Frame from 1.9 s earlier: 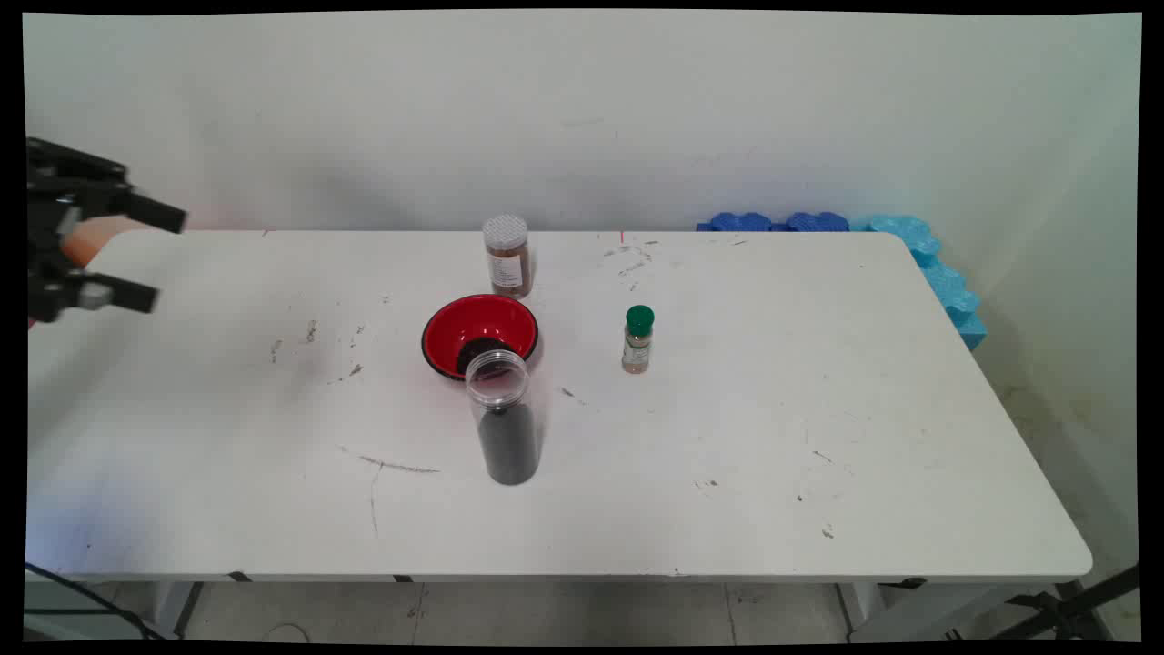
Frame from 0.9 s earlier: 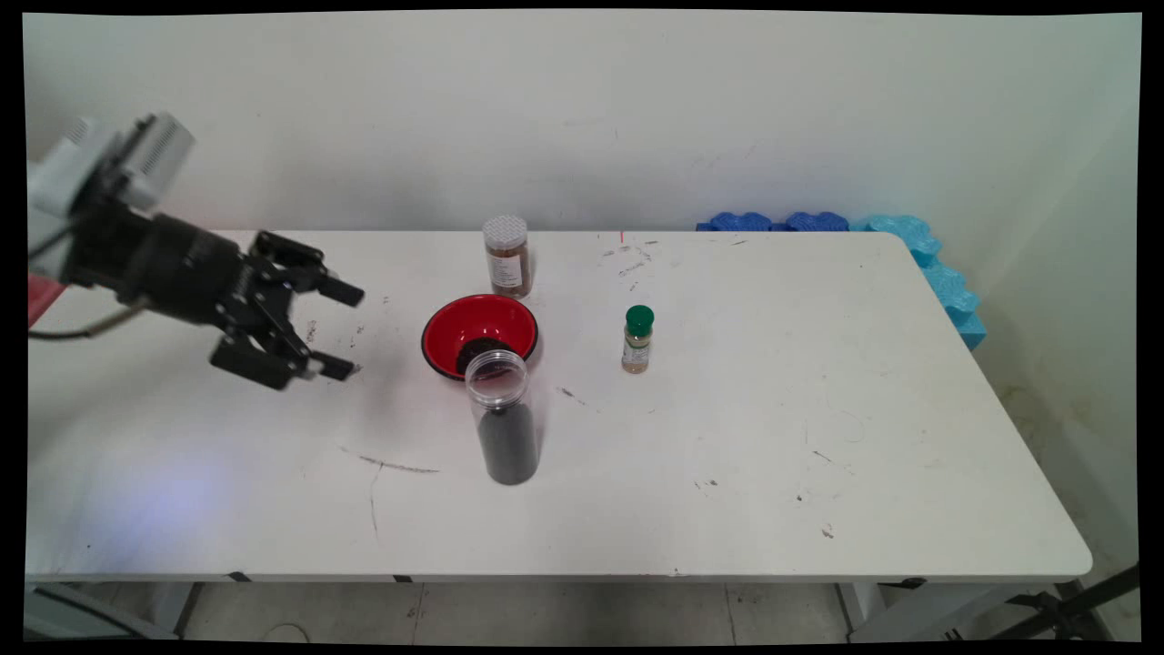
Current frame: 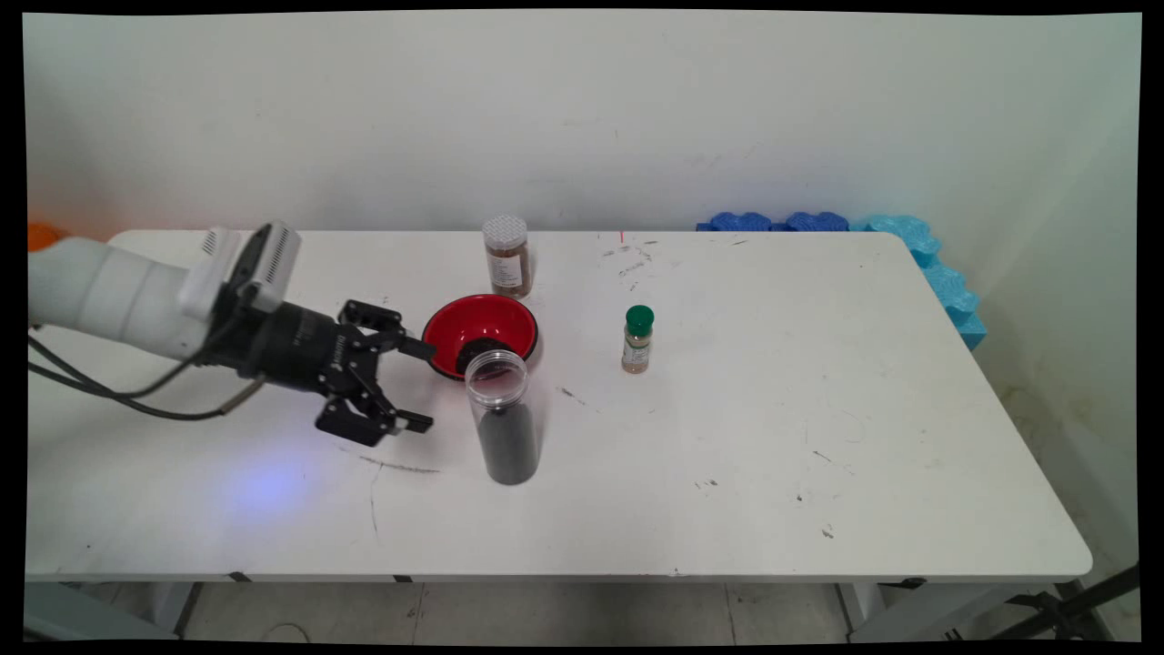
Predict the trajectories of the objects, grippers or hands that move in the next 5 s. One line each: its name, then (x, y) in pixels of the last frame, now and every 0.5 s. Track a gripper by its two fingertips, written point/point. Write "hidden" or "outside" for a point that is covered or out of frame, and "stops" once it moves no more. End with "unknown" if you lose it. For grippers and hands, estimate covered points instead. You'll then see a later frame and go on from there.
tall clear jar with dark grains: (504, 418) (504, 418) (504, 418) (504, 418) (507, 415) (503, 406) (486, 388) (465, 374) (451, 369) (447, 365) (463, 364)
black two-finger gripper: (433, 424)/(435, 353) (465, 442)/(462, 373) (490, 450)/(486, 381) (506, 453)/(501, 385) (526, 438)/(518, 388) (521, 432)/(514, 383) (502, 418)/(498, 377) (483, 401)/(478, 372) (472, 385)/(466, 369) (471, 374)/(459, 370) (489, 371)/(462, 378)

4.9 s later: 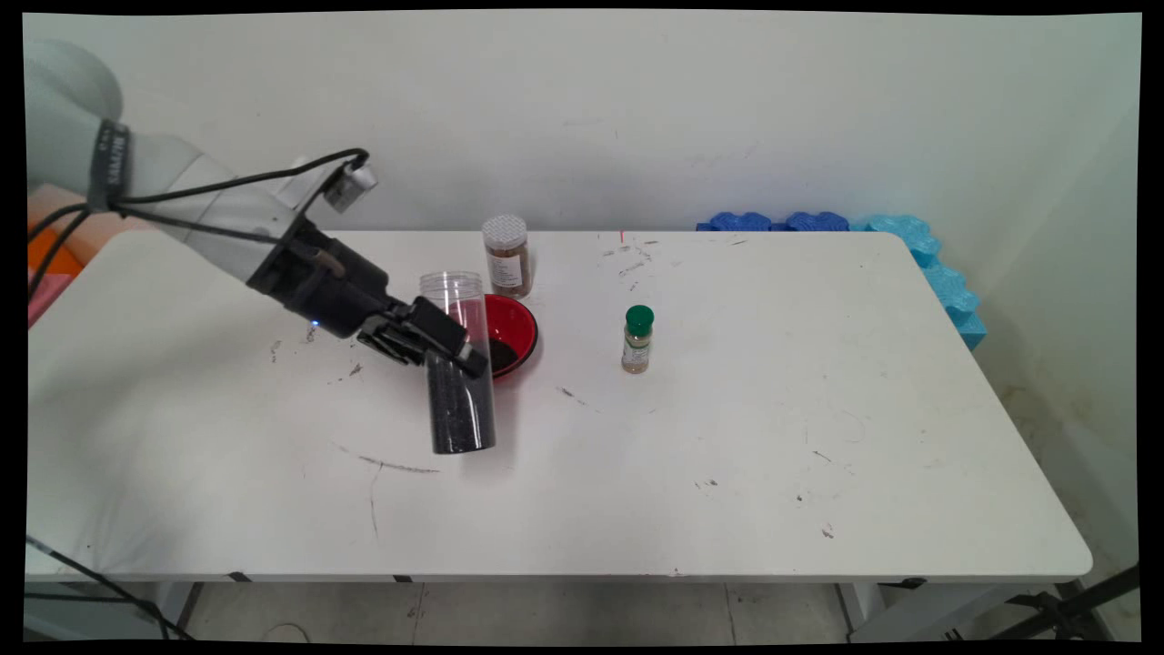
tall clear jar with dark grains: (458, 364) (477, 365) (490, 367) (500, 370) (510, 373) (521, 370) (533, 360) (538, 351) (542, 342) stops
black two-finger gripper: (484, 371)/(460, 377) (504, 370)/(466, 381) (519, 367)/(473, 383) (531, 364)/(480, 385) (542, 361)/(488, 387) (554, 355)/(501, 382) (567, 339)/(516, 374) (568, 329)/(523, 370) (567, 320)/(527, 366) (566, 320)/(522, 364) (564, 320)/(517, 363)

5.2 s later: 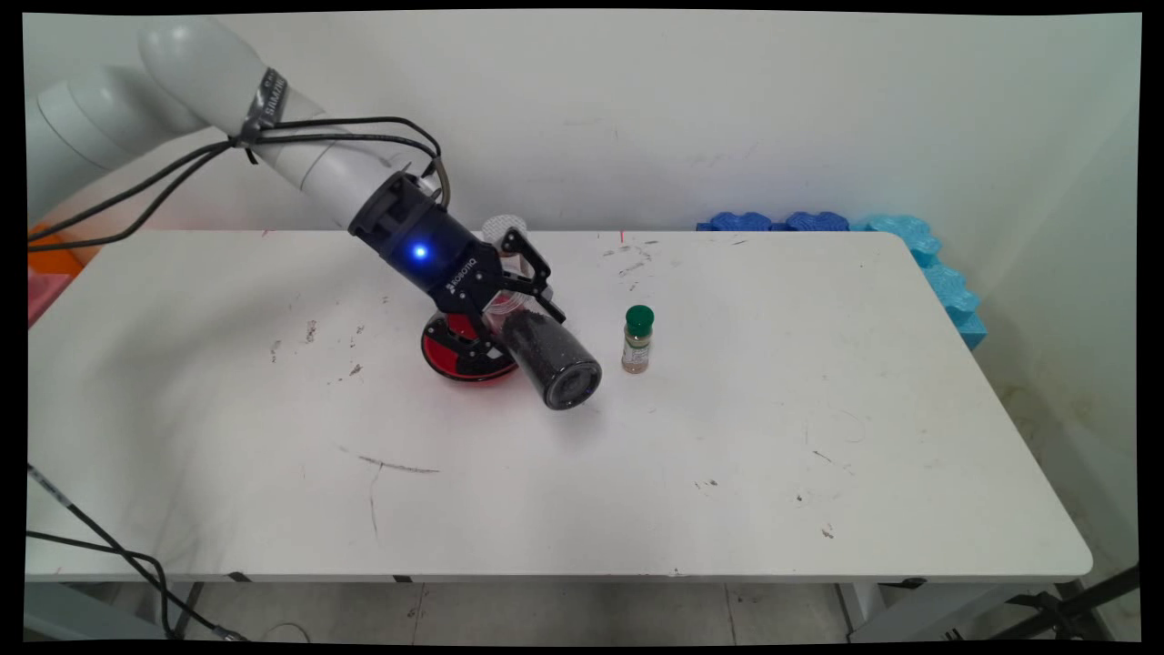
tall clear jar with dark grains: (531, 340) (523, 334) (522, 325) (523, 316) (524, 307) (526, 298) stops
black two-finger gripper: (564, 320)/(515, 362) (555, 314)/(507, 356) (550, 305)/(504, 348) (549, 295)/(505, 340) (549, 284)/(507, 333) (549, 275)/(509, 326) (551, 271)/(513, 322) (553, 269)/(518, 322) (556, 272)/(522, 324) stops

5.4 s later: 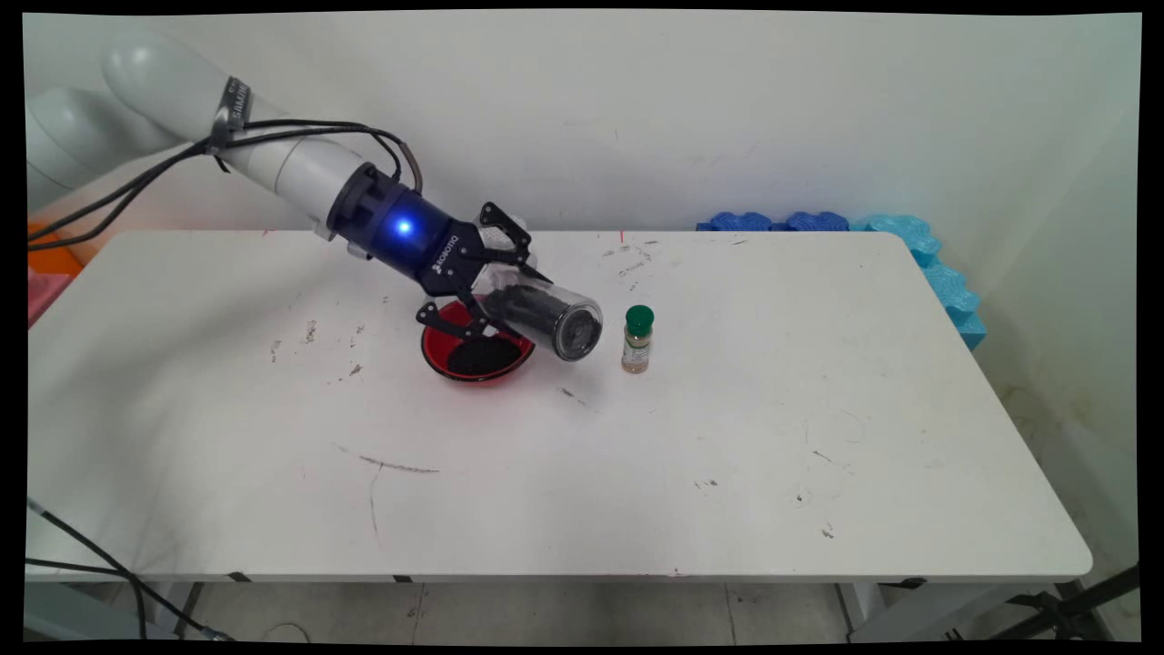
tall clear jar with dark grains: (529, 306) (528, 309) (533, 306) (532, 308) (522, 313) (512, 317) (502, 322) (492, 324) (487, 322) (479, 322) (472, 323)
black two-finger gripper: (551, 284)/(513, 335) (550, 287)/(511, 338) (555, 286)/(516, 337) (554, 286)/(516, 339) (546, 292)/(504, 342) (538, 298)/(494, 345) (529, 305)/(482, 347) (521, 308)/(472, 345) (513, 310)/(464, 341) (503, 316)/(458, 339) (497, 322)/(457, 338)

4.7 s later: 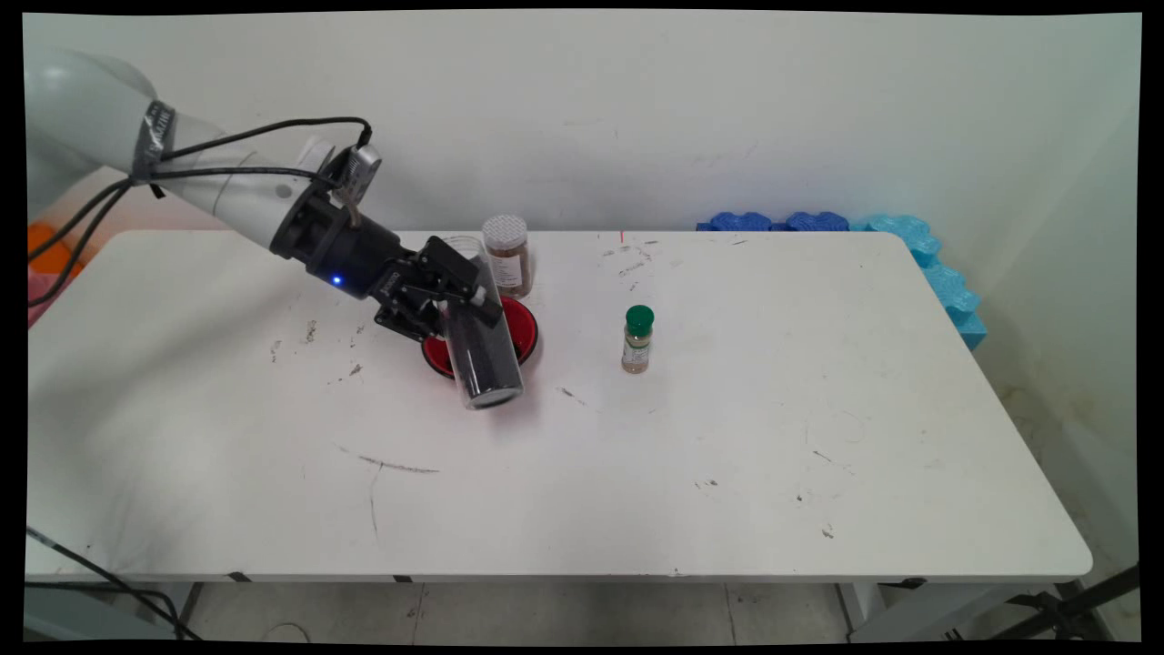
tall clear jar with dark grains: (475, 322) (470, 324) (471, 325) (474, 324) (484, 321) (500, 313) (510, 320) (516, 337) (522, 354) (522, 378) (521, 403)
black two-finger gripper: (498, 318)/(457, 338) (495, 325)/(458, 337) (492, 332)/(466, 333) (494, 334)/(479, 327) (502, 340)/(496, 316) (518, 341)/(514, 303) (528, 352)/(524, 309) (534, 369)/(529, 324) (540, 387)/(535, 340) (539, 411)/(534, 361) (536, 433)/(529, 382)

